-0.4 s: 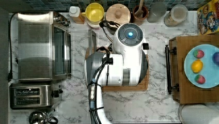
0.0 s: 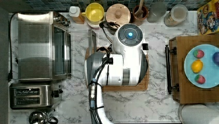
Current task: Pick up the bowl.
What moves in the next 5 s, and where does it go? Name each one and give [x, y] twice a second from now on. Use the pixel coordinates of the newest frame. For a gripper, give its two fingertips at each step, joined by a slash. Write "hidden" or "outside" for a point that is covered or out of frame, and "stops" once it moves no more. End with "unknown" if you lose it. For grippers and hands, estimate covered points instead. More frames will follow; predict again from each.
gripper: [121, 57]/[119, 55] [123, 58]/[121, 56] [133, 61]/[130, 59] [149, 67]/[144, 62] [155, 73]/[148, 67] [156, 69]/[150, 63] [157, 72]/[149, 67] [153, 75]/[145, 70] [149, 74]/[143, 71] [150, 71]/[147, 69] [147, 74]/[145, 72]

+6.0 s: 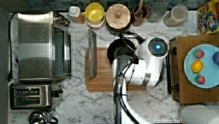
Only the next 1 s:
black bowl: [121, 52] [114, 50] [107, 48]
gripper: [138, 59]/[135, 58] [119, 53]/[116, 52] [119, 51]/[116, 50]

